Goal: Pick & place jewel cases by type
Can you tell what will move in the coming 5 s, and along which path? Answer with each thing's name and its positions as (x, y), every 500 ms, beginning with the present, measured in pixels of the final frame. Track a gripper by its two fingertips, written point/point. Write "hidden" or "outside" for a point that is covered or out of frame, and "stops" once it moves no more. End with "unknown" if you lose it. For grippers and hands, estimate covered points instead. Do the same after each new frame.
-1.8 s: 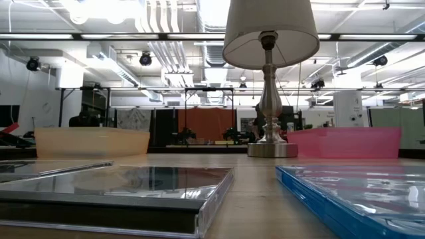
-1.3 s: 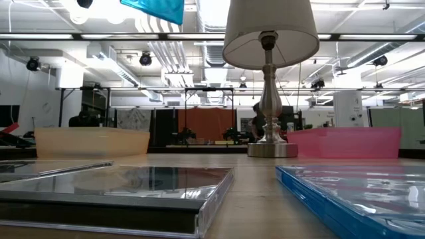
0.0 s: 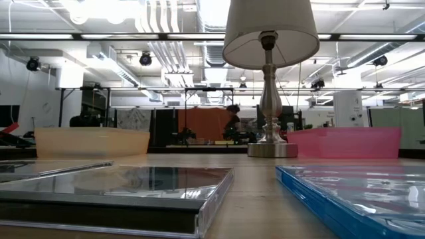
blue translucent disc case: hidden hidden hidden (112, 60) (104, 84) (97, 100) (94, 115) (102, 124) (102, 125) (93, 130) (108, 131)
pale orange plastic bin: (92, 143) (92, 143) (92, 143) (92, 143) (92, 143) (92, 143) (92, 143) (92, 143) (92, 143) (92, 143) (101, 143)
robot's left gripper: outside outside (104, 22)/(105, 21) (96, 48)/(97, 48) (90, 69)/(91, 69) (85, 82)/(86, 82) (87, 94)/(88, 95) (95, 104)/(96, 104) (95, 104)/(95, 104) (87, 115)/(87, 116) (105, 117)/(107, 118)

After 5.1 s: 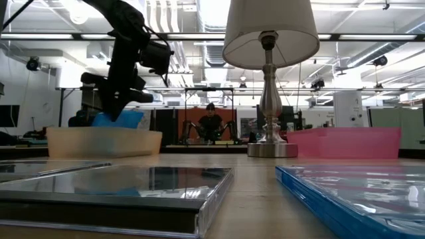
blue translucent disc case: (112, 131) (112, 138) (112, 144) stops
robot's left gripper: (110, 118)/(113, 119) (116, 121)/(119, 122) (110, 122)/(120, 123) (124, 108)/(131, 109) (136, 77)/(136, 77) (143, 39)/(143, 39) (153, 20)/(153, 20) (168, 2)/(168, 2) outside outside outside
robot's right gripper: outside outside outside outside outside outside outside outside outside (384, 27)/(384, 27) (388, 117)/(388, 117)

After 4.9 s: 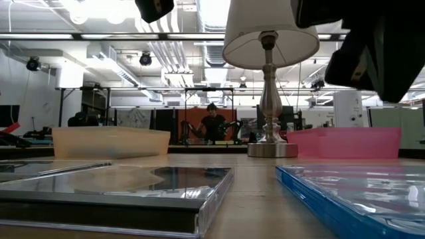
blue translucent disc case: (362, 198) (362, 198) (362, 198) (345, 194) (312, 178) (305, 174) stops
robot's left gripper: outside outside outside outside outside outside (177, 49)/(177, 49) (202, 93)/(202, 93) (195, 108)/(195, 108) (179, 127)/(179, 127) (182, 150)/(182, 150)
robot's right gripper: (392, 100)/(392, 100) (386, 156)/(386, 156) (369, 172)/(369, 173) (326, 173)/(326, 173) (253, 152)/(253, 152) (251, 97)/(251, 97) (312, 95)/(312, 95) (331, 118)/(331, 118) (348, 134)/(348, 134) (345, 103)/(346, 103) (345, 111)/(362, 123)

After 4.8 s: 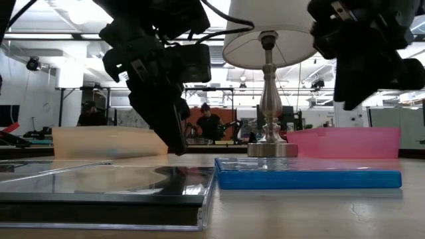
blue translucent disc case: (305, 174) (305, 174) (305, 174) (305, 174) (313, 173) (329, 155) (325, 137) (321, 123) hidden hidden hidden
robot's left gripper: (180, 151)/(180, 151) (184, 149)/(184, 149) (179, 169)/(179, 169) (195, 169)/(195, 169) (222, 179)/(222, 179) (239, 174)/(239, 174) (220, 161)/(220, 161) (202, 48)/(202, 48) outside outside outside
robot's right gripper: (341, 103)/(349, 110) (339, 127)/(366, 146) (330, 147)/(361, 171) (307, 150)/(339, 177) (302, 151)/(333, 179) (299, 149)/(327, 175) (302, 146)/(309, 154) (281, 78)/(281, 79) outside outside outside

